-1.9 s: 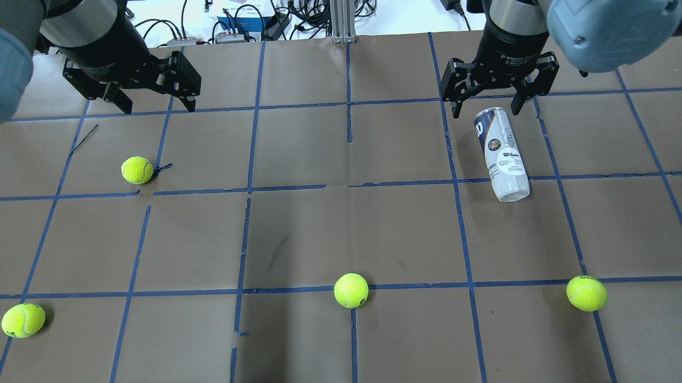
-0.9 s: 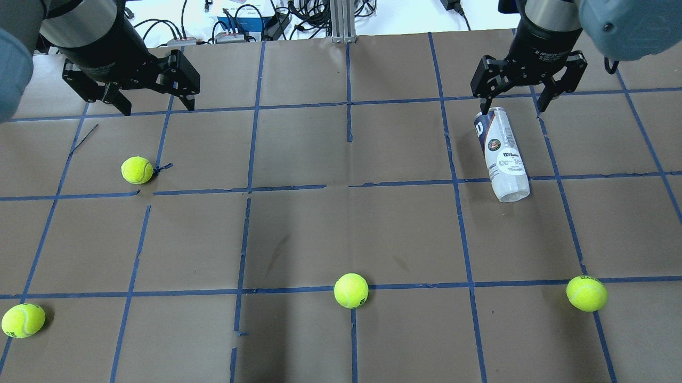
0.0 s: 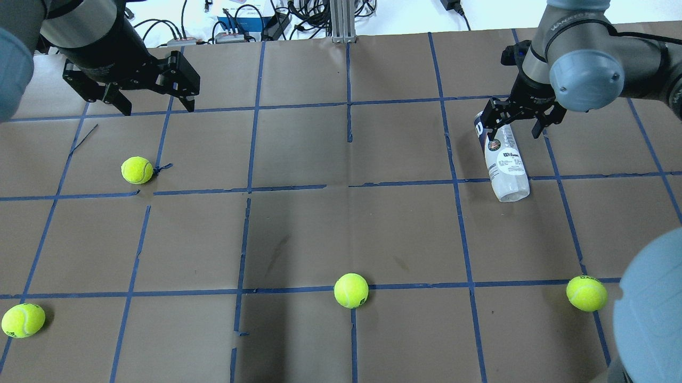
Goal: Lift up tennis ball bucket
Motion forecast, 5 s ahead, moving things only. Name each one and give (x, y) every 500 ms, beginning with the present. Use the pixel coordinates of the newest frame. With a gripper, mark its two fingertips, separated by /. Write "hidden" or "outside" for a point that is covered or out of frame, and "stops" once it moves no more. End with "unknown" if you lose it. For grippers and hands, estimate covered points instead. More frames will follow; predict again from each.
white and blue tennis ball can: (501, 154) (501, 154) (501, 154) (503, 147) (460, 125) (401, 110) (355, 118) (347, 129) stops
robot's left gripper: (133, 111)/(191, 107) (133, 111)/(190, 107) (132, 111)/(190, 107) (132, 111)/(189, 106) (132, 110)/(189, 106) (132, 110)/(189, 106) (131, 110)/(188, 106) (131, 110)/(188, 106) (138, 101)/(192, 100) (191, 92)/(233, 87) (249, 107)/(280, 96)
robot's right gripper: (492, 136)/(533, 134) (485, 145)/(523, 142) (483, 149)/(517, 146) (488, 144)/(513, 141) (456, 121)/(478, 111) (385, 118)/(396, 97) (344, 128)/(348, 105) (341, 140)/(343, 116) (341, 144)/(343, 111) (360, 107)/(370, 72) (425, 78)/(458, 58)

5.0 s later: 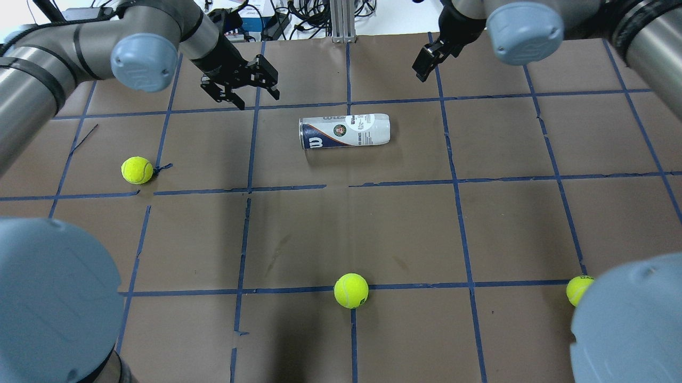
white and blue tennis ball can: (344, 131) (344, 131) (344, 131) (345, 131) (345, 127) (336, 113) (320, 106) (302, 110) (294, 113) (286, 112) (286, 112)
robot's left gripper: (246, 106)/(277, 96) (288, 119)/(312, 102) (300, 127)/(321, 109) (302, 128)/(322, 111) (311, 119)/(320, 112) (313, 87)/(314, 85) (313, 82)/(315, 80) (301, 81)/(304, 81) (306, 91)/(308, 92) (297, 83)/(323, 86) (256, 60)/(304, 61)
robot's right gripper: (423, 77)/(454, 56) (460, 84)/(510, 77) (470, 91)/(524, 87) (470, 94)/(524, 91) (470, 93)/(525, 90) (467, 94)/(521, 91) (468, 95)/(521, 92) stops

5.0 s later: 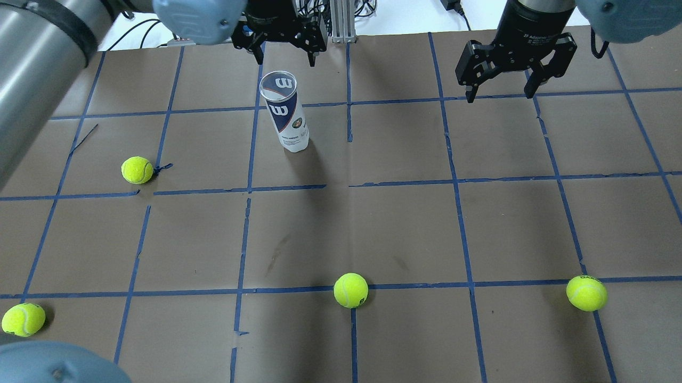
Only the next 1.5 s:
robot's left gripper: (261, 61)/(308, 62) (186, 73)/(240, 72) (168, 96)/(223, 94) (168, 99)/(222, 97)

